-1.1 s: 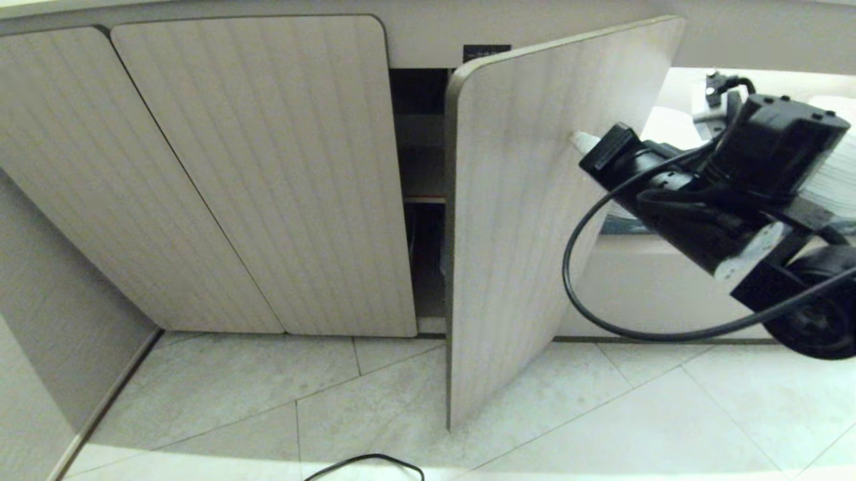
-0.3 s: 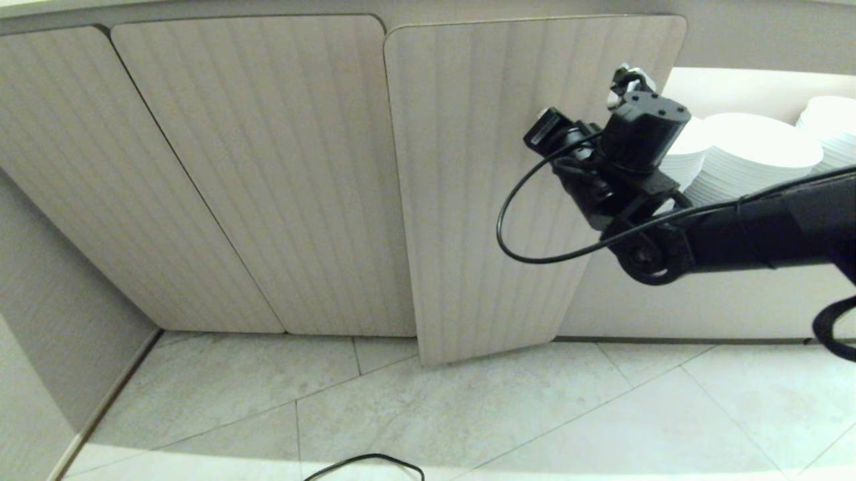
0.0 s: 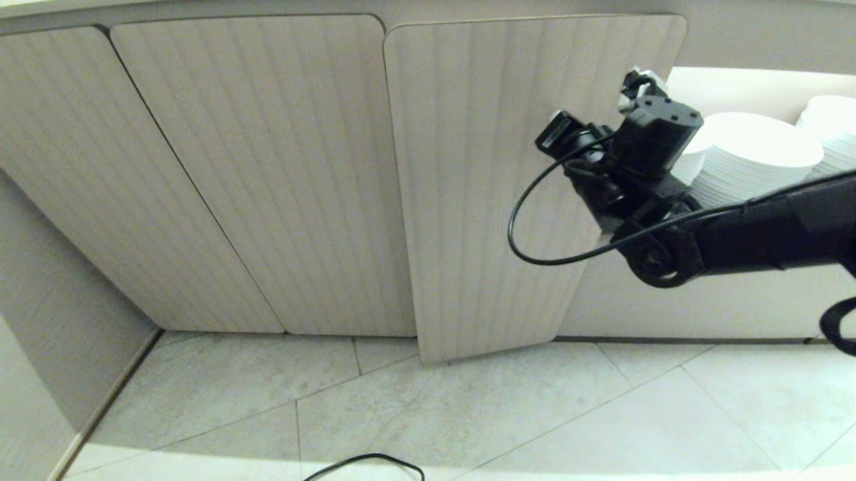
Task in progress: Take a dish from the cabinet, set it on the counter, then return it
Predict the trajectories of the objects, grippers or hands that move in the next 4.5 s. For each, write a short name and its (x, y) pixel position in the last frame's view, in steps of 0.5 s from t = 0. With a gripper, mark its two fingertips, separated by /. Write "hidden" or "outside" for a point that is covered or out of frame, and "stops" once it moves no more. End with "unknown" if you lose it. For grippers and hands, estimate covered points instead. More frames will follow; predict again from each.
robot's right gripper: (553, 119)/(555, 120) (609, 126)/(611, 127) (736, 167)/(738, 168) outside outside outside outside stops

